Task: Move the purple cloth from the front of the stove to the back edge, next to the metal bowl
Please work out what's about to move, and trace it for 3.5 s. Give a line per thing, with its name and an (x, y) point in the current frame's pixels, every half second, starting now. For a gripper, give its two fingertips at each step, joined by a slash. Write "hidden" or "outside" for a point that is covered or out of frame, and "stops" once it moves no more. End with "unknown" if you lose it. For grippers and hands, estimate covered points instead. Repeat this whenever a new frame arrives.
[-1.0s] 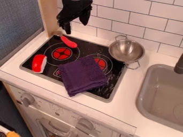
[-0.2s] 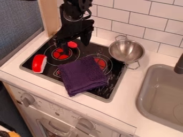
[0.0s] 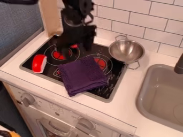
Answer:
purple cloth: (82, 76) (82, 76) (83, 74) (86, 61) (89, 54) (92, 51) stops
red-handled spoon: (66, 40) (66, 40) (66, 40) (66, 40) (69, 37) (70, 35) stops
black robot gripper: (67, 59)/(88, 51) (71, 77)/(91, 69) (75, 82)/(94, 75) (78, 67)/(96, 62) (83, 59)/(100, 53) (86, 55)/(102, 49) (84, 48)/(100, 41) (79, 38)/(96, 30)

